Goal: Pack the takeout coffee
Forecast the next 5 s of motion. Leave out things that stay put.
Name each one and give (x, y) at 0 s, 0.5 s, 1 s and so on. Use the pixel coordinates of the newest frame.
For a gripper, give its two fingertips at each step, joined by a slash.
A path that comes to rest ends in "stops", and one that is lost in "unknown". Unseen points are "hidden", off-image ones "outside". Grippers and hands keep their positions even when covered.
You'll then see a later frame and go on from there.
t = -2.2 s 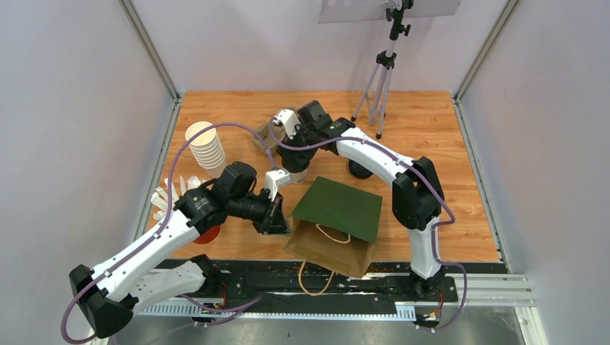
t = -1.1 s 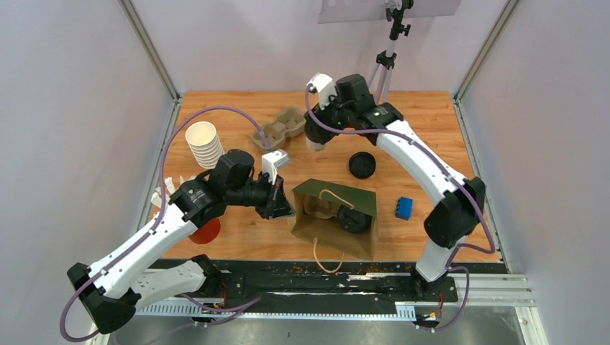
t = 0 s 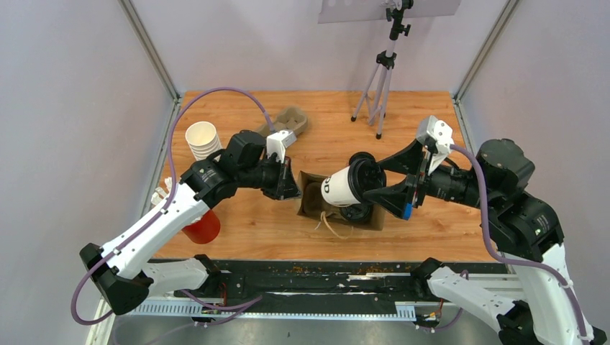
white coffee cup with black lid: (351, 184) (351, 183) (354, 178) (332, 193) hidden hidden hidden hidden hidden hidden hidden
green paper bag: (342, 201) (342, 196) (343, 195) (342, 192) (338, 203) (335, 208) (334, 207) (336, 201) (331, 199) stops
robot's left gripper: (301, 194)/(301, 194) (302, 194)/(302, 194) (305, 196)/(305, 196) (306, 190)/(306, 190) (294, 187)/(296, 189) (295, 194)/(300, 199) (296, 204)/(300, 208) (300, 199)/(300, 199) (290, 195)/(290, 195) (287, 204)/(287, 204) (286, 208)/(286, 208)
robot's right gripper: (363, 191)/(374, 164) (368, 189)/(377, 158) (363, 187)/(375, 159) (342, 197)/(350, 169) (320, 221)/(322, 192) (325, 223)/(327, 194) (331, 223)/(333, 195) (324, 214)/(325, 187) (316, 208)/(315, 182) (314, 212)/(311, 188) (308, 213)/(302, 190)

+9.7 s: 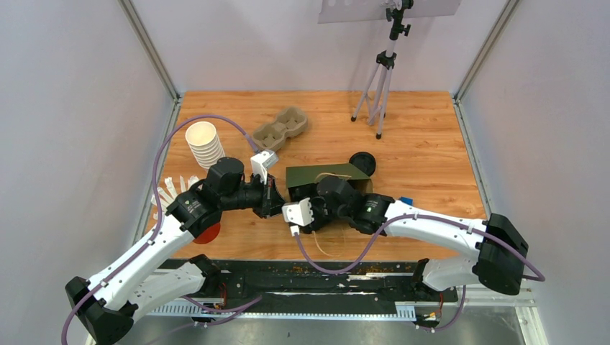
robot's right gripper: (309, 209)/(305, 187) (307, 211)/(304, 183) (309, 215)/(307, 186) (308, 214)/(305, 188) (309, 216)/(305, 189) (312, 219)/(305, 189) (308, 214)/(302, 189) (312, 216)/(306, 186) (317, 220)/(308, 190) (312, 219)/(303, 189) (309, 214)/(301, 189)

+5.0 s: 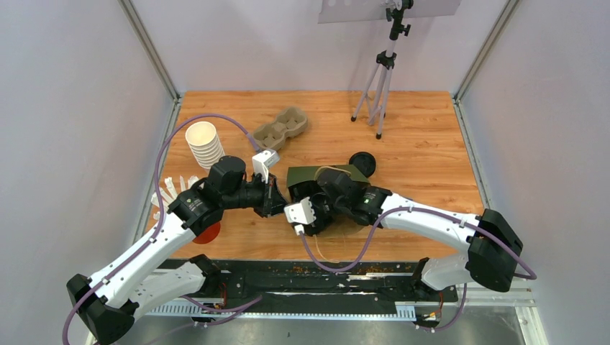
green paper bag: (329, 198) (330, 198) (330, 197) (329, 195) (329, 194) (328, 190) (326, 189) stops
robot's right gripper: (309, 214)/(301, 189) (311, 212)/(305, 187) (312, 209)/(307, 185) (311, 207)/(307, 183) (309, 206)/(305, 181) (307, 203)/(305, 178) (307, 201)/(306, 175) (311, 204)/(309, 176) (311, 207)/(310, 177) (316, 209)/(315, 177) (322, 203)/(323, 172)

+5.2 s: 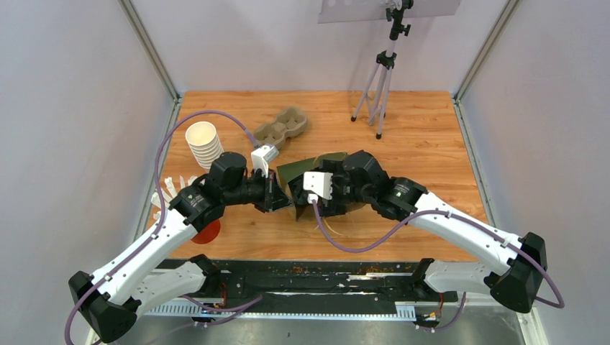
white coffee cup with black lid: (303, 193) (303, 191) (302, 190) (301, 187) (299, 185) (298, 183) (296, 183) (294, 184) (292, 184) stops
green paper bag: (320, 187) (319, 185) (318, 183) (314, 181) (310, 180) (307, 179) (306, 179) (305, 178) (304, 175) (302, 171) (301, 169)
robot's left gripper: (293, 203)/(293, 203) (293, 199)/(293, 199) (291, 196)/(291, 196) (290, 192)/(290, 192) (288, 187)/(288, 187) (288, 184)/(288, 184) (287, 183)/(287, 183) (285, 182)/(286, 182) (281, 180)/(284, 180) (279, 177)/(282, 176) (261, 174)/(279, 171)
robot's right gripper: (322, 201)/(324, 172) (321, 196)/(324, 168) (316, 190)/(322, 164) (310, 183)/(317, 159) (308, 180)/(317, 157) (304, 174)/(316, 153) (296, 163)/(311, 144) (293, 148)/(311, 130) (298, 141)/(319, 122) (307, 137)/(330, 117) (311, 144)/(335, 123)

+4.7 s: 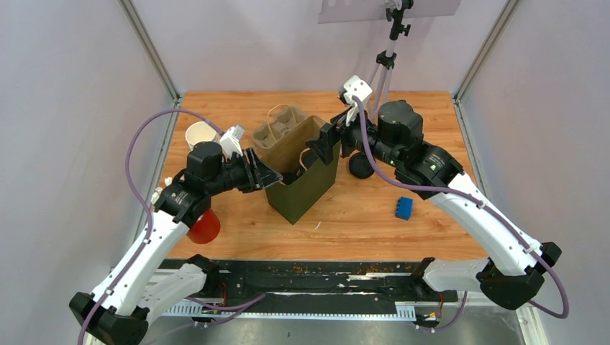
white wrapped straw: hidden hidden (183, 197) (183, 197) (183, 197) (183, 197) (183, 197) (183, 197) (178, 194) (177, 168) (211, 123)
robot's left gripper: (274, 177)/(281, 176) (247, 161)/(269, 158) (196, 137)/(228, 130) (175, 191)/(195, 183) (180, 183)/(188, 180) (175, 178)/(185, 173) (173, 183)/(181, 179) (177, 184)/(179, 184) (163, 167)/(163, 167) (154, 148)/(154, 148) (188, 103)/(188, 103)
robot's right gripper: (308, 140)/(331, 120) (317, 146)/(343, 125) (341, 144)/(371, 122) (343, 151)/(373, 129) (342, 153)/(371, 128) (344, 151)/(373, 126) (341, 150)/(370, 124) (341, 150)/(369, 123) (336, 148)/(364, 121) (333, 139)/(361, 113) (331, 132)/(360, 106)

